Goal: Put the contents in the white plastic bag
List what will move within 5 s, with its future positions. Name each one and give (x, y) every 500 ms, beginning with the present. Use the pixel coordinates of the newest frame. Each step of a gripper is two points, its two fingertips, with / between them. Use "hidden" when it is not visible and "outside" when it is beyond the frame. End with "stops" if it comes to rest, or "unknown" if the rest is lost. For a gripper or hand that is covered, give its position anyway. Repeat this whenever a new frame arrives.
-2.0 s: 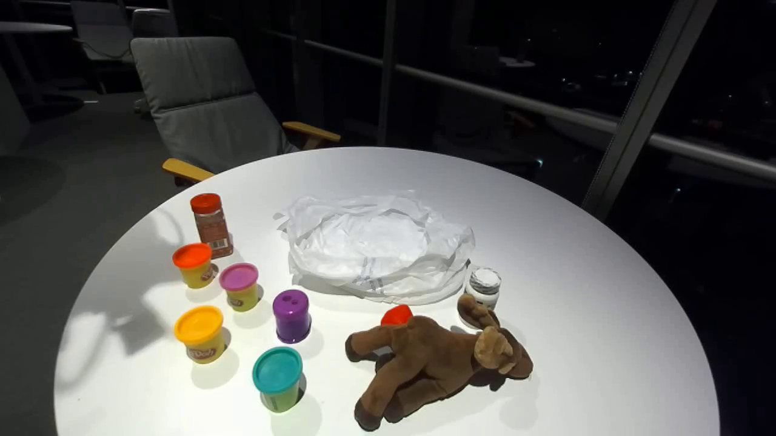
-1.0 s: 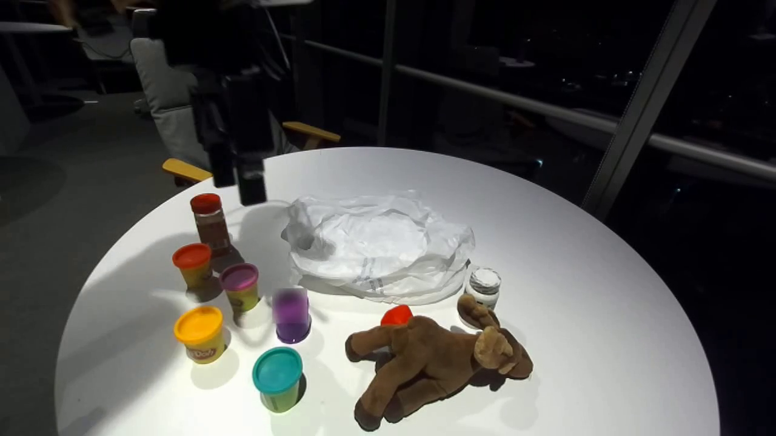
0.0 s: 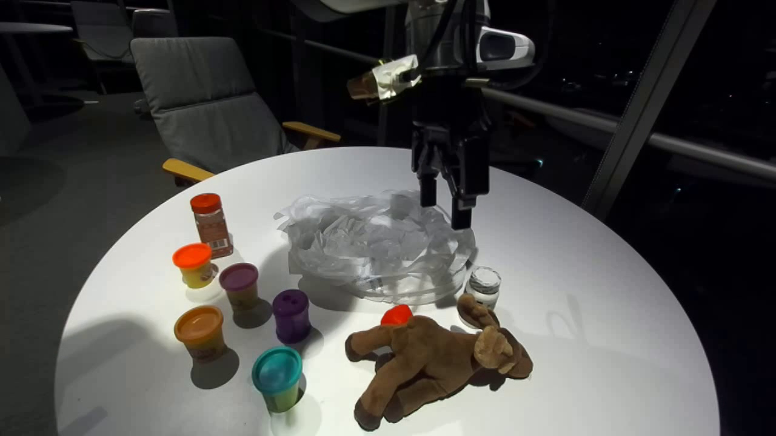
white pill bottle: (481, 293) (481, 293) (481, 293) (481, 293) (481, 293) (485, 292) (494, 261) (458, 145) (375, 150) (363, 197) (370, 213)
gripper: (463, 229)/(431, 209) (469, 265)/(447, 237) (481, 288)/(467, 256) (476, 289)/(468, 259) (475, 294)/(470, 266) (476, 295)/(475, 279) (484, 271)/(482, 256) (455, 143)/(450, 137) (362, 144)/(359, 138) (355, 193)/(353, 185) (367, 211)/(365, 203)

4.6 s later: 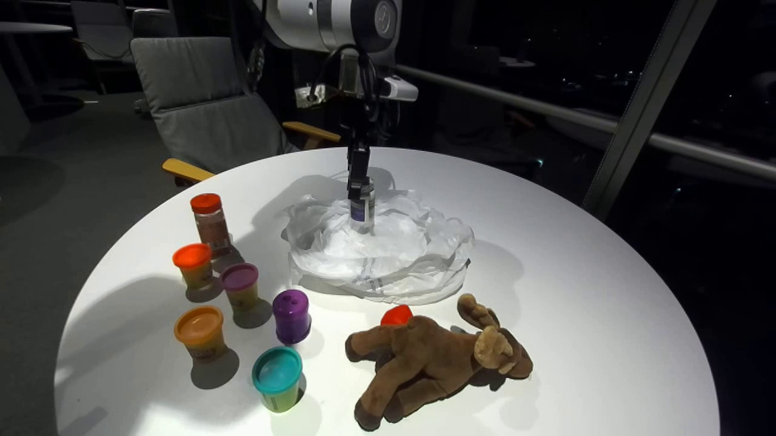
gripper: (356, 200)/(354, 192) (369, 210)/(367, 199) (364, 155)/(358, 145) (288, 100)/(272, 96) (220, 124)/(200, 118) (185, 177)/(163, 167) (169, 204)/(150, 183) (174, 208)/(156, 185) (180, 208)/(163, 186) (180, 209)/(163, 187) (199, 213)/(184, 189)

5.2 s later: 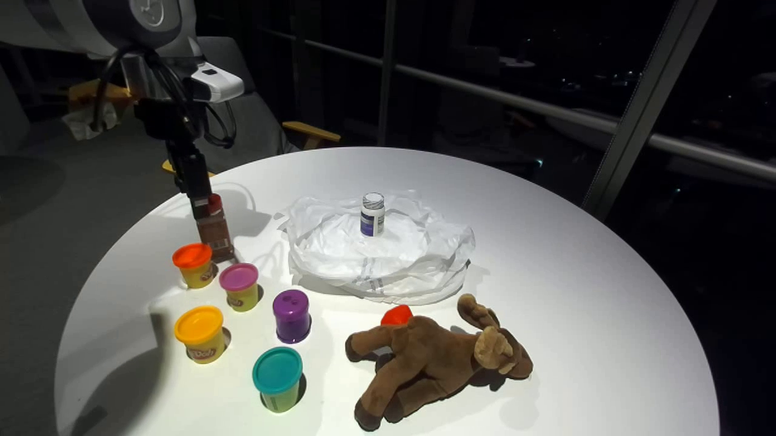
spice jar with red cap: (213, 229) (221, 227) (228, 224) (228, 225) (227, 225) (233, 225) (239, 224) (260, 223) (312, 220) (362, 217) (376, 219)
gripper: (203, 215)/(189, 192) (201, 220)/(194, 208) (207, 201)/(207, 200) (215, 181)/(210, 177) (225, 215)/(204, 205) (233, 221)/(207, 211) (236, 224)/(221, 218) (263, 208)/(252, 202) (326, 177)/(319, 169) (364, 223)/(361, 212) (383, 219)/(382, 209)

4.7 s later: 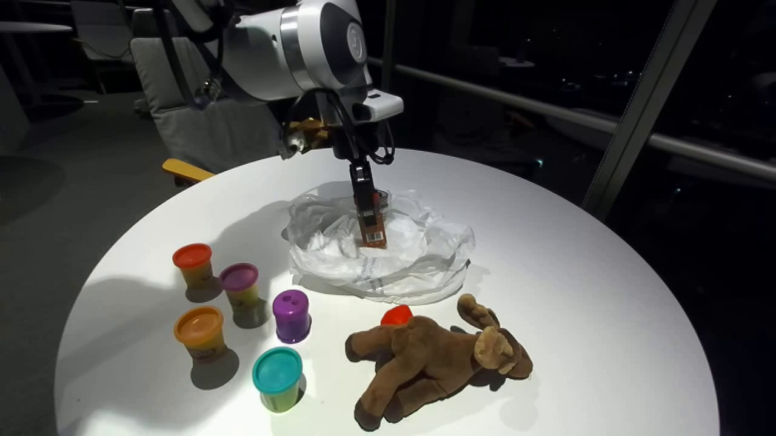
Play-Doh tub with red-orange lid: (194, 265) (194, 265) (194, 265) (194, 265) (194, 265) (194, 265) (194, 265) (194, 265) (194, 250) (240, 210) (289, 200)
gripper: (372, 225)/(371, 214) (384, 219)/(384, 208) (380, 223)/(383, 202) (328, 192)/(332, 172) (230, 201)/(236, 179) (210, 248)/(218, 224) (185, 271)/(196, 245) (189, 281)/(197, 257) (189, 267)/(193, 252) (234, 217)/(237, 205) (295, 210)/(296, 199)

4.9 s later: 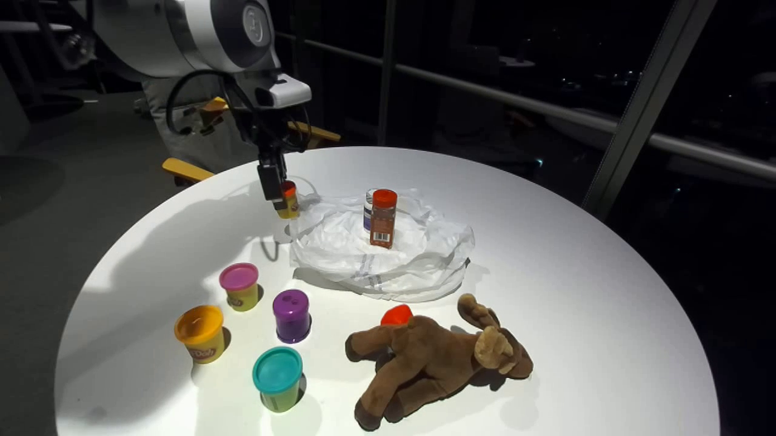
Play-Doh tub with red-orange lid: (284, 200) (305, 200) (325, 202) (331, 212) stops
Play-Doh tub with pink lid: (240, 287) (240, 287) (240, 287) (240, 287) (240, 287) (240, 287) (240, 287) (240, 287) (240, 282) (239, 265) (266, 190)
gripper: (283, 211)/(284, 200) (315, 204)/(316, 192) (324, 214)/(325, 203) (322, 222)/(324, 203) (288, 199)/(288, 179) (259, 219)/(248, 200) (266, 265)/(241, 246) (257, 276)/(226, 260) (248, 297)/(223, 283) (245, 282)/(229, 273) (268, 201)/(257, 194)

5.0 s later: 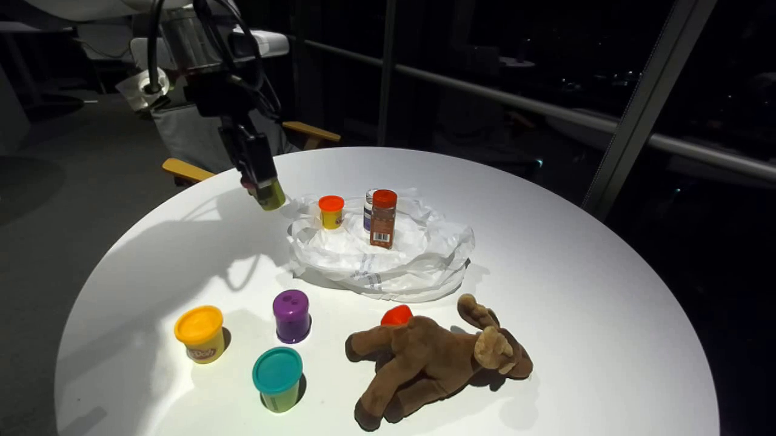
Play-Doh tub with pink lid: (266, 190) (304, 205) (316, 212) (327, 219) (337, 226) stops
Play-Doh tub with yellow lid: (200, 334) (200, 334) (200, 334) (200, 334) (200, 334) (200, 334) (200, 334) (200, 334) (200, 334) (224, 332) (256, 283)
gripper: (268, 201)/(257, 194) (305, 217)/(300, 206) (327, 229)/(325, 217) (331, 231)/(329, 208) (308, 225)/(304, 201) (206, 247)/(206, 216) (188, 307)/(190, 269) (180, 347)/(182, 307) (200, 350)/(201, 321) (231, 342)/(230, 320) (227, 248)/(225, 231)

